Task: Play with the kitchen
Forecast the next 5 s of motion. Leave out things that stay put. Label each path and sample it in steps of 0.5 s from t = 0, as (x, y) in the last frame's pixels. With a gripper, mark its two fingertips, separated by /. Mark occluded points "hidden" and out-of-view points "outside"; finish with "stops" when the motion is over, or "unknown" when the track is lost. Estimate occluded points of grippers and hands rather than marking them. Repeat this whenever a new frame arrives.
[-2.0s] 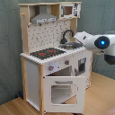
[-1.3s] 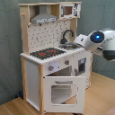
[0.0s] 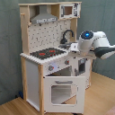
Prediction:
white oven door with window: (64, 95) (64, 95) (64, 95) (64, 95) (64, 95) (64, 95) (64, 95) (64, 95) (64, 95) (65, 96) (65, 98)
gripper: (75, 58)/(85, 60) (73, 62)/(83, 63) (72, 66)/(82, 67) (72, 70)/(82, 70) (72, 72)/(81, 72) (76, 73)/(76, 73) (75, 74)/(75, 74) (76, 79)/(76, 79) (77, 82)/(77, 82) (78, 86)/(78, 86) (80, 89)/(80, 89)

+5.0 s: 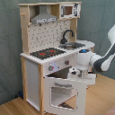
white oven door with window: (65, 98) (64, 99) (63, 100) (63, 101) stops
gripper: (80, 89)/(80, 89) (81, 91)/(81, 91) (84, 94)/(84, 94) (86, 96)/(86, 96) (80, 94)/(92, 97) (79, 92)/(90, 96) (77, 88)/(88, 93) (76, 84)/(86, 89) (76, 79)/(86, 85) (77, 75)/(87, 81) (79, 71)/(90, 77)

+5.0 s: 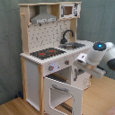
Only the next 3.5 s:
gripper: (79, 71)/(90, 77) (83, 66)/(93, 73) (87, 62)/(98, 68) (91, 58)/(102, 64) (92, 57)/(102, 63) (90, 58)/(100, 63) (88, 58)/(98, 62) (85, 58)/(94, 61)

